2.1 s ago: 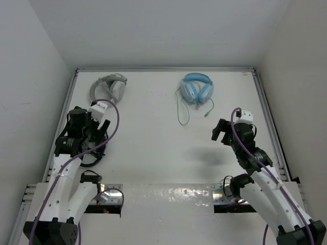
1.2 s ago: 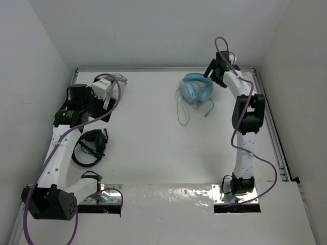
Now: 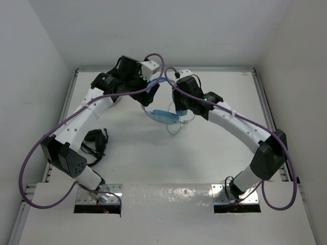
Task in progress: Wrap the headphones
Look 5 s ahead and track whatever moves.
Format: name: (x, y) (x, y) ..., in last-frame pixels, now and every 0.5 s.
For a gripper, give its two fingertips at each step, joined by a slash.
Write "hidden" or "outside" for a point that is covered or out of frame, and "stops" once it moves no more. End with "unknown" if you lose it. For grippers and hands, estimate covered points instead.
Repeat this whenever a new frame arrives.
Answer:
blue headphones with green cable: (163, 103) (158, 104) (153, 92) (139, 82) (138, 72) (138, 62) (137, 43) (135, 40) (127, 35) (119, 40) (140, 80)
robot's left gripper: (139, 91)/(153, 102) (141, 95)/(144, 98) (135, 86)/(136, 86) (118, 79)/(119, 79) (116, 69)/(117, 70) (117, 58)/(118, 58) (115, 43)/(116, 43) (114, 42)/(115, 41) (106, 41)/(107, 40) (96, 48)/(97, 47) (131, 86)/(132, 87)
robot's right gripper: (178, 103)/(184, 102) (172, 108)/(178, 106) (169, 87)/(185, 80) (177, 102)/(187, 90) (166, 104)/(173, 92) (163, 88)/(176, 80) (170, 74)/(183, 76) (158, 89)/(169, 91) (161, 95)/(161, 95) (154, 112)/(154, 112) (152, 84)/(152, 84)

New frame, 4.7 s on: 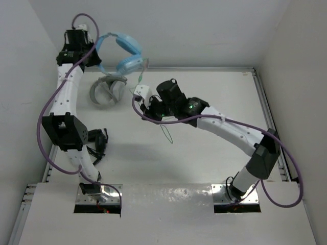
blue headphones with green cable: (122, 55) (158, 104) (166, 109) (172, 99) (172, 72) (163, 54) (147, 56) (137, 66) (151, 95) (158, 107) (159, 106)
robot's left gripper: (101, 61)/(102, 61) (143, 88)/(144, 89) (152, 100)/(153, 101) (161, 85)/(162, 86) (158, 53)/(159, 54) (141, 39)/(143, 39) (119, 45)/(120, 44) (115, 70)/(116, 70) (132, 83)/(134, 84) (142, 91)/(143, 92) (142, 88)/(143, 89)
robot's right gripper: (143, 118)/(143, 118) (174, 65)/(174, 65) (201, 53)/(201, 53) (177, 74)/(185, 69) (161, 88)/(172, 83) (165, 94)/(165, 94) (141, 124)/(141, 124) (132, 122)/(132, 122) (173, 94)/(173, 94) (179, 87)/(179, 87) (184, 84)/(185, 83)

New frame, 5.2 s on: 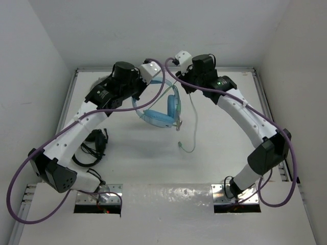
blue headphones with green cable: (159, 106) (164, 98) (169, 87) (174, 76) (174, 70) (174, 64) (174, 60) (168, 56) (154, 59) (144, 92) (146, 102)
robot's left gripper: (144, 87)/(145, 88) (158, 82)/(159, 84) (155, 74)/(156, 75) (156, 66)/(157, 67) (154, 55)/(155, 55) (153, 53)/(155, 53) (153, 53)/(154, 53) (150, 52)/(151, 52) (136, 61)/(137, 60) (125, 83)/(126, 83) (127, 87)/(128, 87)
robot's right gripper: (184, 84)/(188, 81) (176, 91)/(184, 87) (183, 88)/(194, 86) (198, 106)/(208, 101) (176, 97)/(189, 91) (170, 101)/(182, 96) (178, 110)/(189, 101) (173, 98)/(173, 98) (133, 115)/(133, 115) (154, 113)/(154, 113) (174, 89)/(174, 89)

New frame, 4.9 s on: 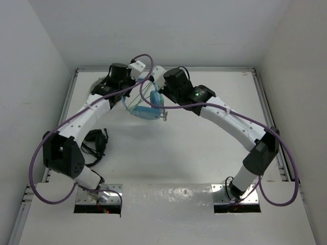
blue headphones with green cable: (145, 102) (154, 104) (153, 113) (152, 114) (151, 109) (151, 107) (169, 101) (221, 101) (237, 111) (235, 115) (235, 115)
robot's left gripper: (127, 86)/(128, 87) (140, 85)/(141, 86) (141, 98)/(142, 99) (138, 100)/(139, 101) (135, 96)/(136, 96) (135, 96)/(136, 96) (133, 86)/(148, 92) (126, 78)/(144, 85) (121, 82)/(139, 89) (120, 82)/(138, 89) (97, 122)/(116, 127)
robot's right gripper: (174, 90)/(174, 90) (176, 85)/(176, 85) (180, 102)/(188, 95) (190, 111)/(201, 107) (162, 96)/(179, 92) (160, 108)/(168, 106) (176, 105)/(184, 104) (234, 106)/(241, 109) (242, 120)/(250, 125) (246, 107)/(263, 116) (246, 124)/(262, 136)

